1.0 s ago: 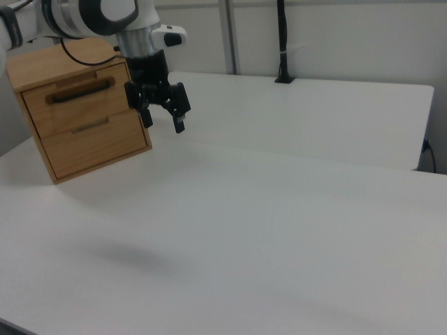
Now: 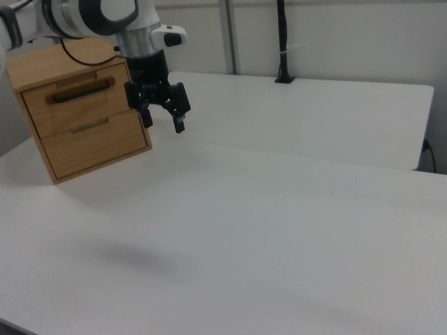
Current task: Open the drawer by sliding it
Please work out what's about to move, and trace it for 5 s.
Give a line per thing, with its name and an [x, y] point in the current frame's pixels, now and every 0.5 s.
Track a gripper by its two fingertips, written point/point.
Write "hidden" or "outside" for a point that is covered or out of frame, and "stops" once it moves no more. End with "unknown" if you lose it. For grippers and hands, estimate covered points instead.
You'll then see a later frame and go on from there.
robot gripper: [148, 126]/[180, 132] [148, 126]/[180, 132] [141, 124]/[172, 132] [134, 122]/[165, 132] [121, 114]/[147, 126] [103, 103]/[120, 117] [85, 92]/[94, 107] [81, 90]/[89, 104] [77, 88]/[85, 102] [81, 92]/[87, 104] [86, 96]/[90, 106]

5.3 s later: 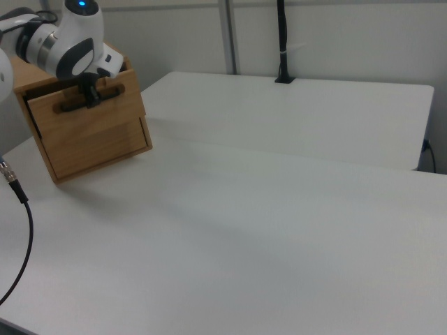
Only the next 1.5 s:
wooden drawer with black handle: [85, 105] [91, 111] [98, 117] [98, 117]
robot gripper: [89, 99]/[92, 107] [96, 108]/[103, 119] [104, 116]/[115, 131] [114, 116]/[138, 130]

